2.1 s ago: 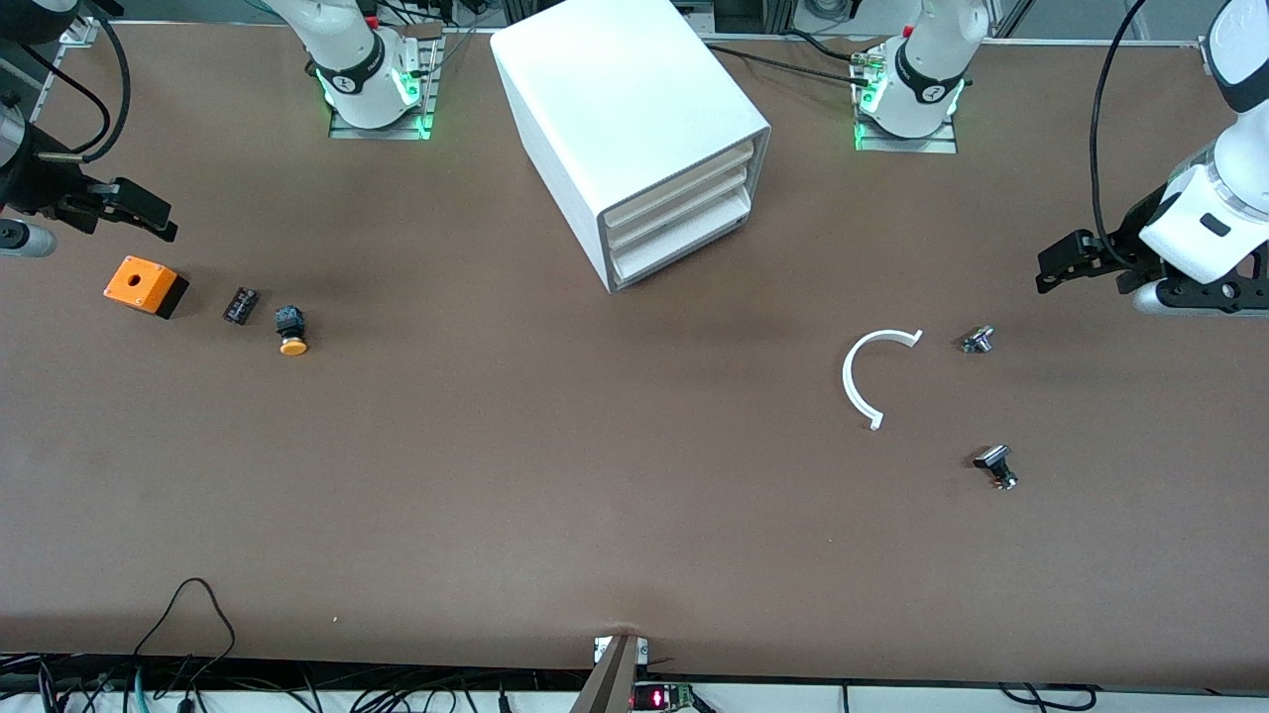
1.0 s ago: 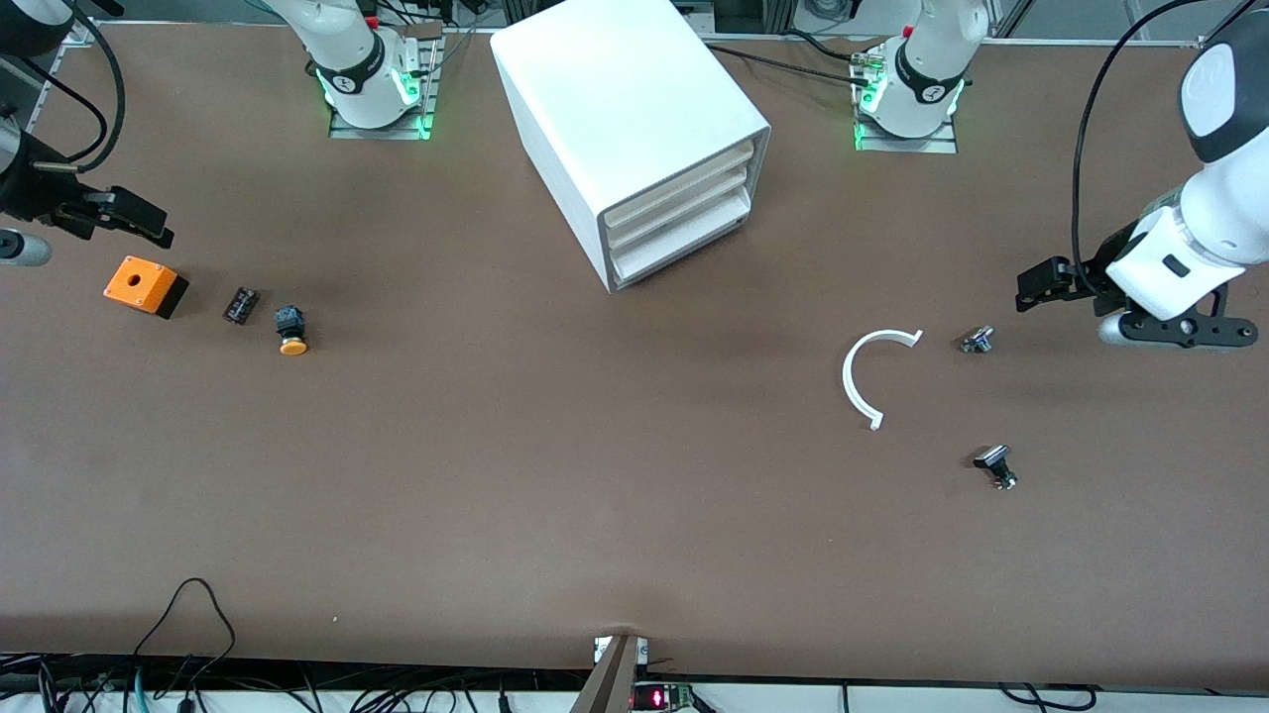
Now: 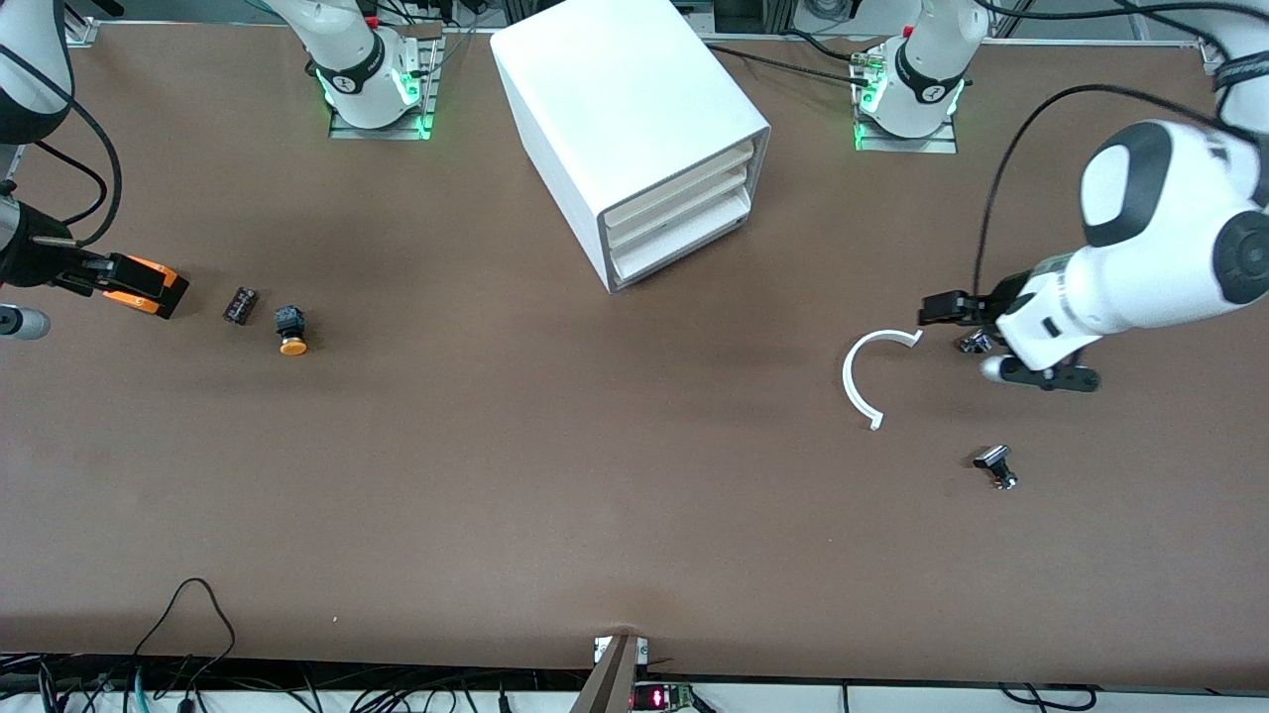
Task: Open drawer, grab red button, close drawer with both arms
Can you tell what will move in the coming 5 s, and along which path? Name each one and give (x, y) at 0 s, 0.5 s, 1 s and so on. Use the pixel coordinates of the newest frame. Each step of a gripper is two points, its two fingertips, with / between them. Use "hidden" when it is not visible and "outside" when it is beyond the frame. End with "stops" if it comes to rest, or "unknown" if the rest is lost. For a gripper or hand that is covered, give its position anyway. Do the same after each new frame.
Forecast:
white drawer: (656, 168) (656, 168) (656, 168) (656, 168) (656, 168) (665, 181) (685, 207) (708, 239) stops
red push button: hidden hidden hidden hidden hidden hidden (674, 232) (697, 264) stops
robot's left gripper: (926, 318)/(985, 327) (815, 297)/(854, 297) (743, 256)/(770, 260) (706, 225)/(731, 233) (676, 198)/(703, 207) (677, 199)/(690, 204) (716, 247)/(723, 250) (742, 278)/(747, 280) (764, 299)/(786, 309) (872, 326)/(902, 341) (966, 301)/(1012, 324)
robot's right gripper: (94, 289)/(165, 298) (92, 291)/(163, 300) (98, 287)/(169, 296) (101, 284)/(171, 293) (105, 284)/(175, 293) (151, 319)/(213, 326) (193, 338)/(252, 338) (239, 347)/(300, 338) (329, 367)/(392, 344) (461, 351)/(513, 303) (540, 352)/(567, 291)

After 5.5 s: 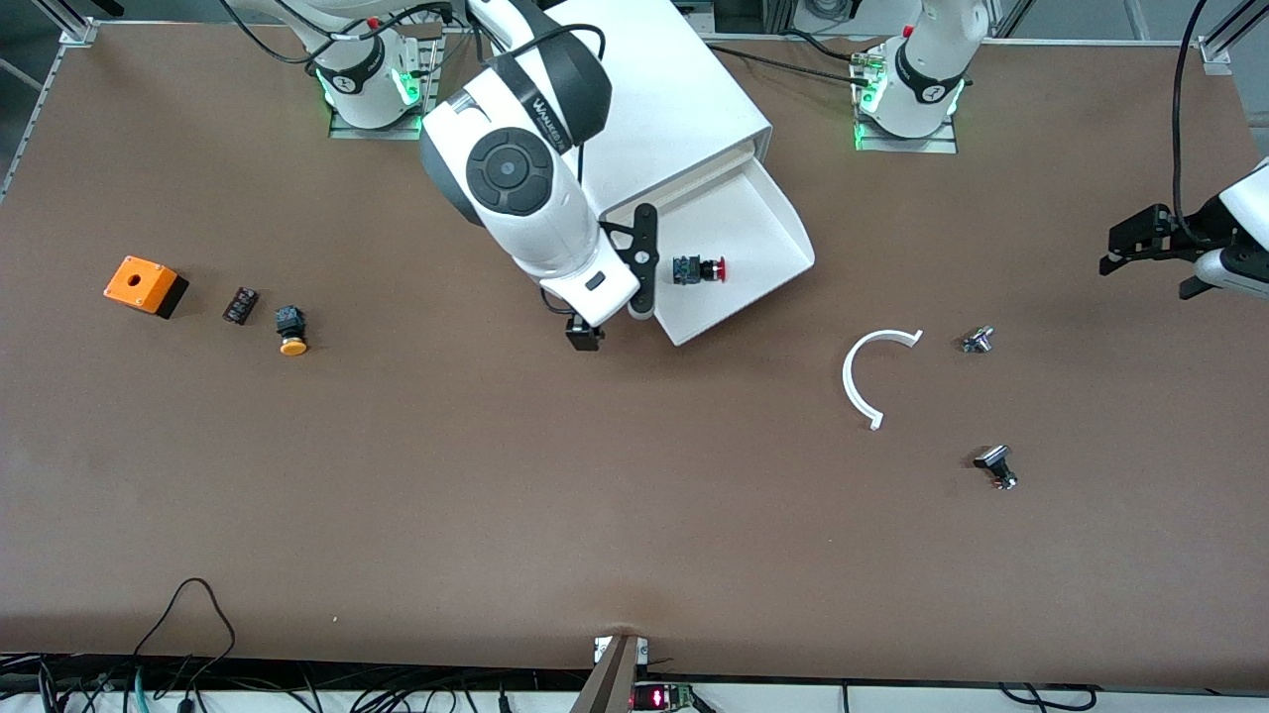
robot's right gripper: (594, 337)/(599, 274) (646, 309)/(644, 249) (678, 309)/(677, 252) (689, 290)/(688, 236) (683, 289)/(688, 237) (682, 290)/(688, 238) (681, 292)/(687, 243) (682, 288)/(687, 251) (682, 286)/(685, 259) stops

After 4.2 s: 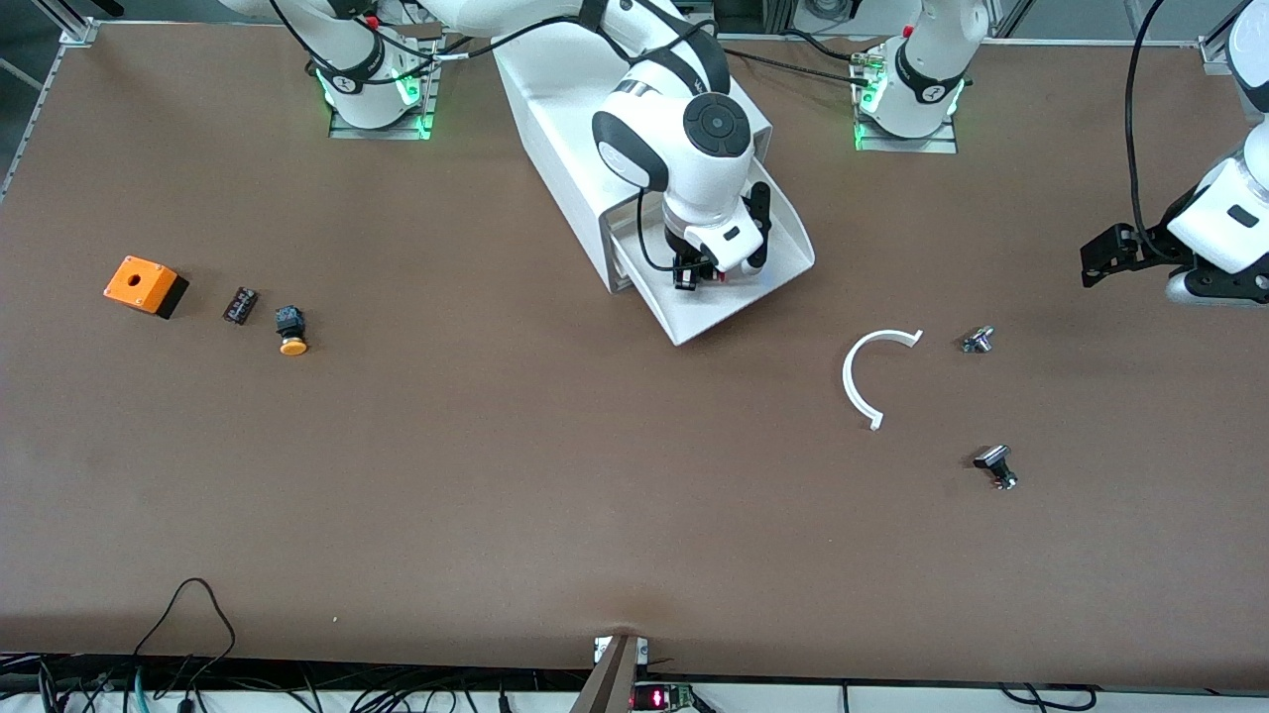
red push button: (698, 273) (698, 275) (707, 274) (695, 296) (638, 348) (572, 385) (504, 384) (436, 377) (401, 370) (388, 363) (375, 356)
robot's left gripper: (1087, 281)/(1168, 284) (1087, 281)/(1168, 284) (1087, 281)/(1168, 284) (1086, 281)/(1167, 284) (1086, 281)/(1167, 284) (1085, 282)/(1165, 285) (1086, 289)/(1165, 291) (1068, 287)/(1142, 289) (1040, 287)/(1107, 289) (973, 306)/(1032, 299) (875, 320)/(929, 304)
robot's right gripper: (681, 287)/(684, 261) (682, 287)/(684, 265) (688, 287)/(691, 265) (682, 302)/(690, 279) (610, 357)/(624, 335) (542, 388)/(561, 369) (455, 389)/(479, 377) (419, 371)/(445, 368) (372, 371)/(396, 370) (371, 349)/(394, 350) (355, 346)/(387, 348)

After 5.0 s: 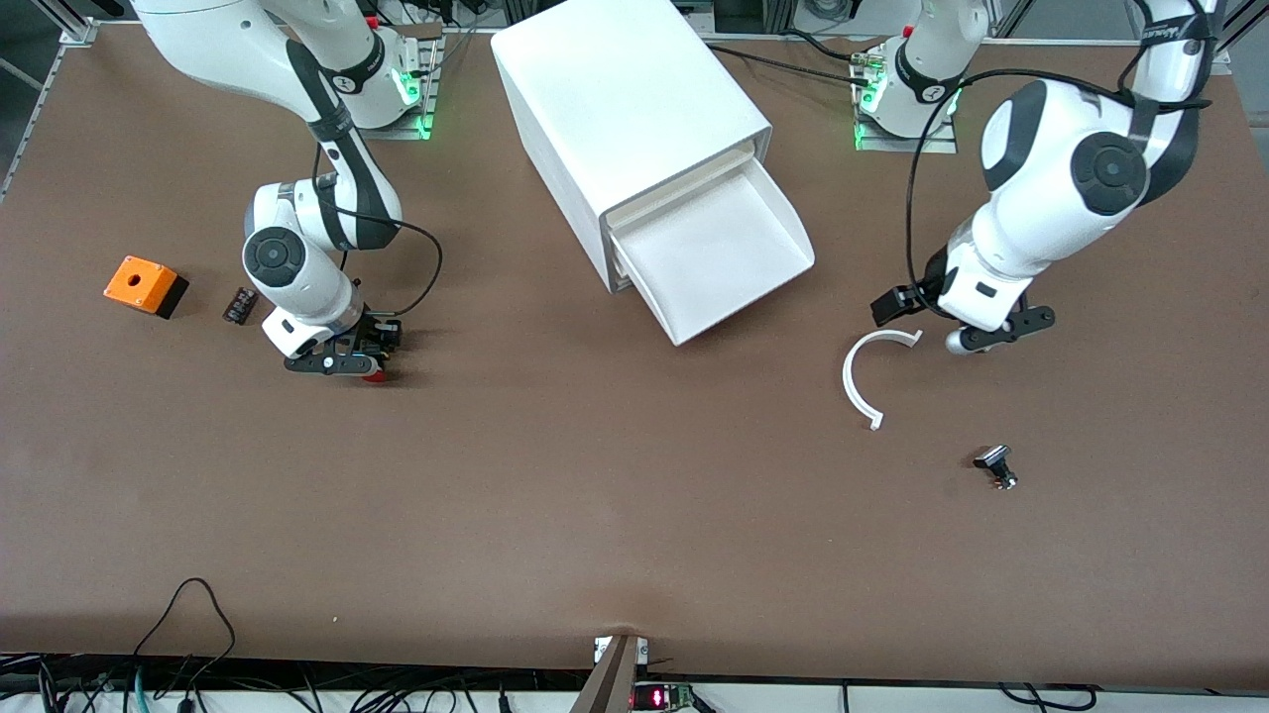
white drawer: (710, 244) (710, 244) (710, 244) (710, 244) (684, 208) (660, 175) stops
robot's left gripper: (876, 320)/(930, 304) (819, 321)/(868, 300) (793, 332)/(839, 311) (762, 326)/(807, 306) (728, 298)/(775, 282) (678, 240)/(725, 227) (677, 237)/(725, 224) (741, 282)/(792, 272) (885, 299)/(943, 297) (1009, 285)/(1076, 285) (1046, 280)/(1123, 281)
robot's right gripper: (356, 346)/(387, 348) (334, 362)/(387, 364) (298, 374)/(358, 379) (232, 376)/(295, 386) (151, 346)/(219, 360) (85, 311)/(160, 321) (65, 267)/(143, 274) (39, 232)/(118, 241) (51, 224)/(127, 233) (51, 236)/(127, 244) (54, 245)/(130, 253)

